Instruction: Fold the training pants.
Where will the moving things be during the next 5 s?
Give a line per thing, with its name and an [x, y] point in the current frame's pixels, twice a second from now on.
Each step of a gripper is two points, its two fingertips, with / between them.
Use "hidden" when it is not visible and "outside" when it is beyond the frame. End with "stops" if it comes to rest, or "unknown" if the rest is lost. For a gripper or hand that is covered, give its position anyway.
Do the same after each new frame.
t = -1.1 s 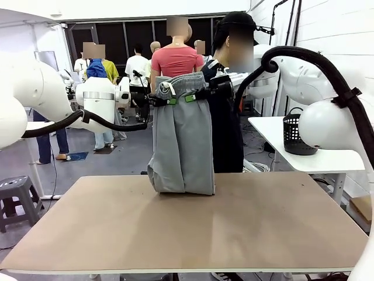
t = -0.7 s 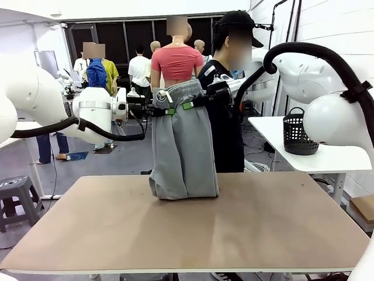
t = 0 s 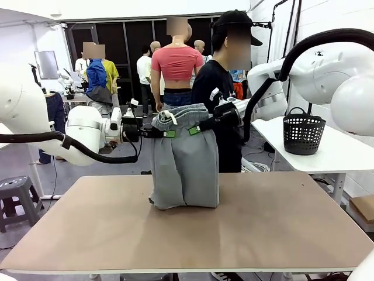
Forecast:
gray training pants: [185, 157] [185, 157] [184, 166] [184, 175] [184, 184] [184, 192] [184, 196] [184, 197] [185, 196] [186, 195] [186, 194]
robot's left gripper: [175, 134]/[175, 134] [175, 135]/[175, 134] [176, 146]/[176, 146] [177, 163]/[177, 163] [176, 181]/[176, 181] [176, 181]/[177, 182] [175, 188]/[175, 189] [176, 188]/[176, 189] [179, 184]/[179, 185] [179, 183]/[179, 184] [181, 177]/[181, 178]
robot's right gripper: [189, 133]/[189, 132] [188, 132]/[188, 131] [189, 146]/[189, 145] [192, 165]/[192, 164] [192, 180]/[192, 179] [191, 180]/[192, 180] [191, 188]/[191, 187] [191, 188]/[191, 187] [192, 185]/[192, 184] [192, 184]/[192, 183] [193, 176]/[193, 174]

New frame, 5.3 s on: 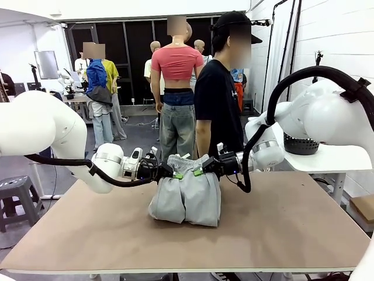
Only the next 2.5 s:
robot's left gripper: [183, 179]/[182, 180] [181, 184]/[180, 185] [180, 186]/[179, 187] [180, 187]/[180, 189] [173, 184]/[171, 192] [162, 176]/[159, 191]
robot's right gripper: [194, 176]/[194, 175] [193, 184]/[193, 182] [192, 186]/[192, 184] [192, 187]/[192, 186] [204, 188]/[201, 180] [219, 185]/[210, 170]

